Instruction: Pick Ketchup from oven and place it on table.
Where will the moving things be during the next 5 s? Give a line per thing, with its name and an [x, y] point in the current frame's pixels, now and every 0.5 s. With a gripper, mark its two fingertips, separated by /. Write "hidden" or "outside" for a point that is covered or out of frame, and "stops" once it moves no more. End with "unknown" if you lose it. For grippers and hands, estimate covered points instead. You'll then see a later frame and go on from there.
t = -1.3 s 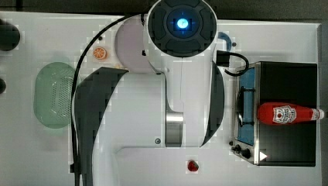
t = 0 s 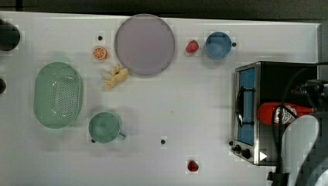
red ketchup bottle: [289, 114] [289, 112] [289, 109] [295, 106] [299, 112] [250, 103] [191, 89] [189, 93] [190, 96] [191, 96] hidden
gripper: [307, 127]/[304, 94] [303, 128]/[305, 99] [282, 120]/[282, 94] [290, 117]/[291, 98] [295, 118]/[292, 96] [209, 75]/[195, 51] [177, 102]/[164, 88] [180, 109]/[169, 97] [182, 114]/[171, 100] [179, 96]/[165, 77] [193, 65]/[173, 36]

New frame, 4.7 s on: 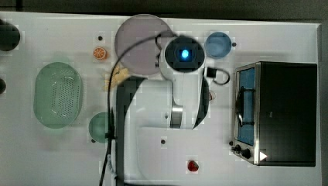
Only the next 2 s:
gripper: [183, 83]/[166, 60] [198, 66]/[176, 35] [199, 90]/[179, 62] [188, 89]/[166, 61] [198, 88]/[177, 58]

